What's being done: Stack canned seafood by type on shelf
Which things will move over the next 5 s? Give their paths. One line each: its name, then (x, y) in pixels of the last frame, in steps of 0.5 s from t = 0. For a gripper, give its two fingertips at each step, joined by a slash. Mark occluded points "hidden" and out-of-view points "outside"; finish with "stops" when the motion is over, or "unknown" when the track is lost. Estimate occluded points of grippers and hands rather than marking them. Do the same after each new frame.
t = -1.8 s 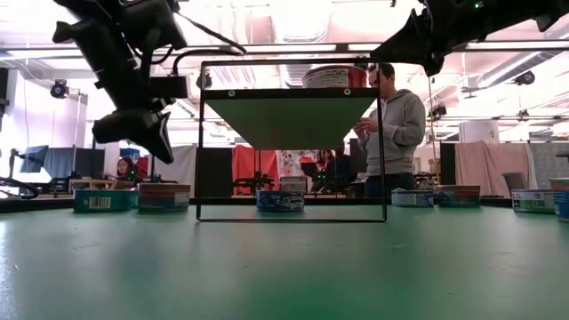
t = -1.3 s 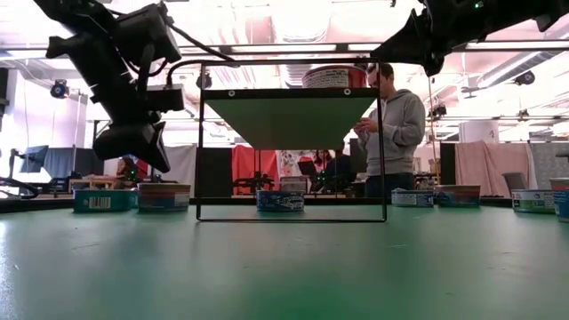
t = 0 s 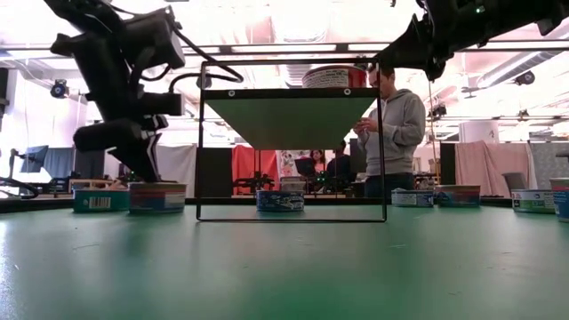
blue and pink salmon can: (157, 198) (153, 198) (150, 198) (141, 199) (124, 200) (102, 202) stops
robot's left gripper: (152, 186)/(152, 186) (153, 175)/(153, 175) (150, 179)/(150, 179) (138, 188)/(138, 188) (109, 188)/(109, 188) (91, 174)/(91, 174) (79, 182)/(79, 182) (79, 187)/(79, 187) (75, 185)/(75, 185) (85, 179)/(85, 179) (100, 153)/(100, 153)
robot's right gripper: (372, 64)/(372, 64) (372, 64)/(372, 64) (372, 64)/(372, 64) (372, 64)/(372, 64) (372, 64)/(372, 64) (379, 45)/(379, 45) (395, 25)/(395, 25) outside outside outside outside

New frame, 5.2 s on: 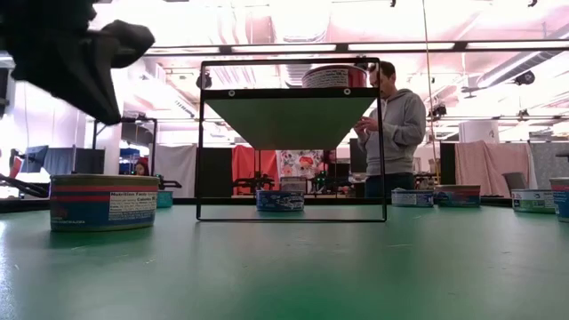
blue and pink salmon can: (104, 204) (104, 204) (99, 205) (94, 207) (91, 207) (91, 207) (97, 207) (112, 208) (112, 208) (140, 209) (166, 211)
robot's left gripper: (112, 123)/(112, 123) (98, 180)/(98, 180) (89, 177)/(89, 177) (97, 165)/(97, 165) (46, 140)/(46, 140) (34, 156)/(34, 156) (47, 176)/(46, 176) (80, 162)/(80, 162) (87, 163)/(87, 163) (110, 183)/(110, 183) (165, 145)/(165, 145)
robot's right gripper: outside outside outside outside (366, 4)/(366, 5) (296, 125)/(296, 125) (283, 127)/(283, 127) (291, 108)/(291, 108) (345, 94)/(345, 95) (347, 101)/(347, 101) (371, 123)/(371, 124)

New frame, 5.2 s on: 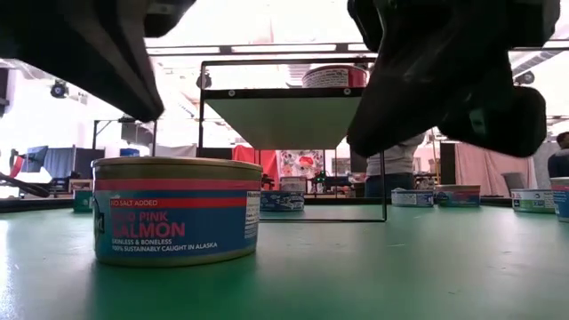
blue and pink salmon can: (177, 212) (177, 212) (152, 196) (111, 169) (116, 170) (137, 170) (144, 170) (136, 171) (136, 173) (144, 161) (201, 65)
robot's left gripper: (152, 117)/(152, 117) (118, 143)/(118, 143) (104, 173)/(104, 173) (81, 209)/(81, 209) (78, 204)/(78, 204) (92, 176)/(92, 176) (111, 169)/(111, 169) (109, 170)/(109, 170) (106, 177)/(106, 177) (82, 159)/(82, 159) (11, 40)/(11, 40)
robot's right gripper: (360, 139)/(361, 139) (364, 186)/(364, 187) (310, 157)/(316, 168) (249, 97)/(290, 170) (205, 34)/(277, 125) (184, 61)/(266, 146) (114, 76)/(217, 131) (109, 109)/(198, 136) (130, 143)/(200, 154) (159, 163)/(202, 167) (215, 23)/(253, 60)

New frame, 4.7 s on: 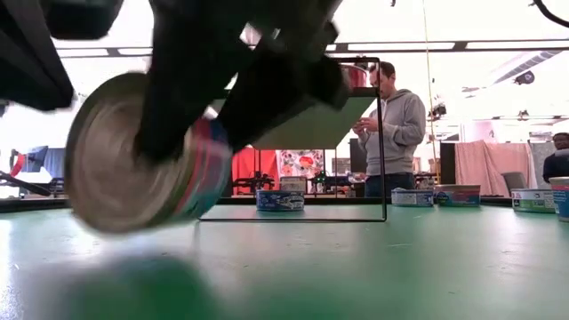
blue and pink salmon can: (148, 152) (236, 7) hidden hidden (321, 56) hidden hidden hidden hidden hidden hidden
robot's left gripper: (57, 99)/(57, 99) (13, 5)/(13, 5) (130, 56)/(130, 56) (199, 93)/(199, 93) (204, 62)/(204, 62) (204, 59)/(204, 59) (197, 51)/(197, 51) (189, 47)/(189, 47) stops
robot's right gripper: (171, 132)/(213, 144) outside/(291, 2) outside (312, 6)/(316, 27) (330, 51)/(333, 69) (338, 70)/(339, 88) (345, 80)/(346, 97) (335, 91)/(337, 107) (333, 95)/(336, 111) stops

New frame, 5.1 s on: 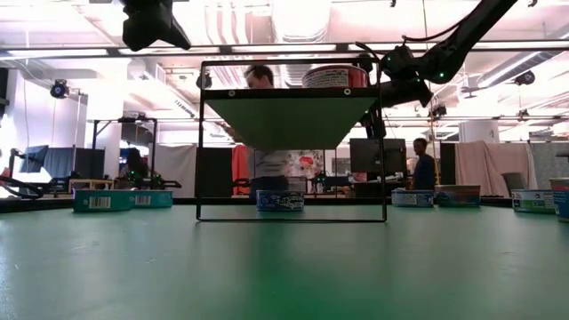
robot's right gripper: (331, 93)/(336, 115) (330, 93)/(335, 116) (330, 91)/(335, 113) (328, 89)/(333, 111) (328, 96)/(340, 117) (327, 98)/(341, 120) (325, 96)/(338, 119) (324, 97)/(337, 118) (326, 100)/(335, 115) (324, 94)/(331, 108) (314, 94)/(321, 109)

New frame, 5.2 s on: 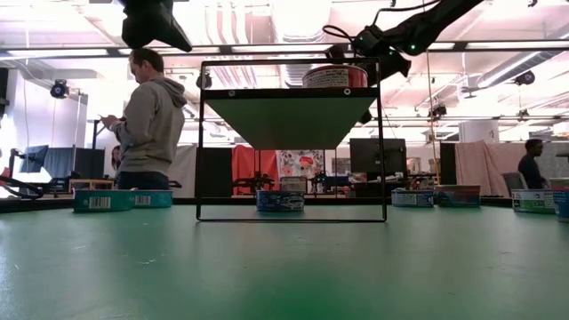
robot's left gripper: (190, 50)/(190, 50) (190, 50)/(190, 50) (190, 50)/(190, 50) (190, 50)/(190, 50) (190, 50)/(190, 50) (190, 50)/(190, 50) (199, 53)/(199, 53) (238, 26)/(238, 26) (263, 86)/(263, 86) (279, 116)/(279, 116) (289, 121)/(289, 121)
robot's right gripper: (312, 94)/(319, 109) (311, 91)/(320, 110) (312, 93)/(325, 117) (313, 92)/(326, 117) (314, 97)/(327, 120) (321, 79)/(335, 97) (327, 49)/(333, 54) (346, 47)/(354, 50) (350, 37)/(360, 40) stops

